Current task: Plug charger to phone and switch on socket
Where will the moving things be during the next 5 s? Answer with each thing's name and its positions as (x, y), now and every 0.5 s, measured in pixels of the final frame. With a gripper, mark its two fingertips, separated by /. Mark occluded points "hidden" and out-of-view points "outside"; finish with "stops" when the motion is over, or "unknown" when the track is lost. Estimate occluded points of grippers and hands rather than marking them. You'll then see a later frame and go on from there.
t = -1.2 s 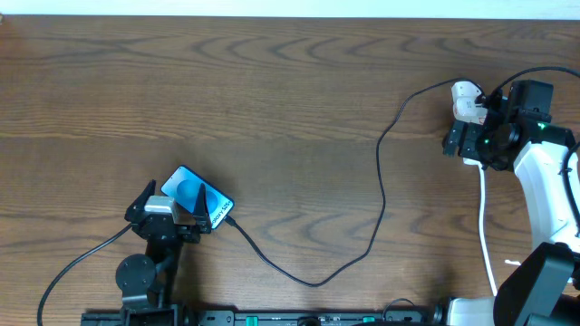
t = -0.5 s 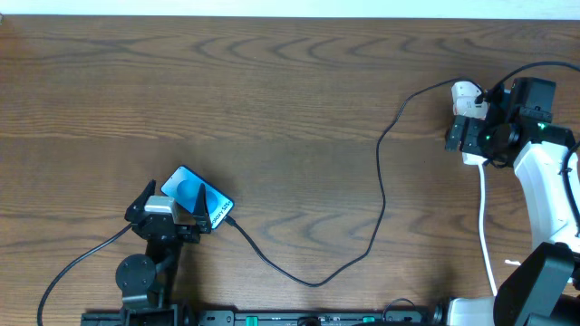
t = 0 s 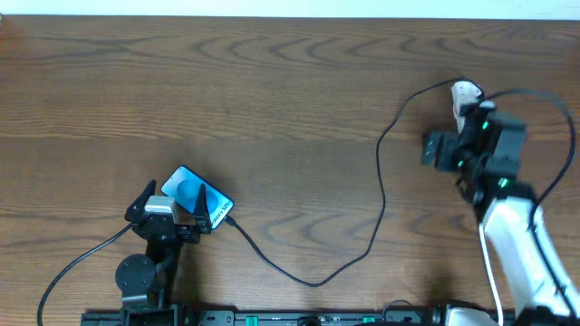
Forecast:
robot's right gripper: (426, 132)/(471, 135) (416, 156)/(463, 155) (420, 177)/(469, 177) (426, 184)/(475, 186) (428, 183)/(481, 183) stops

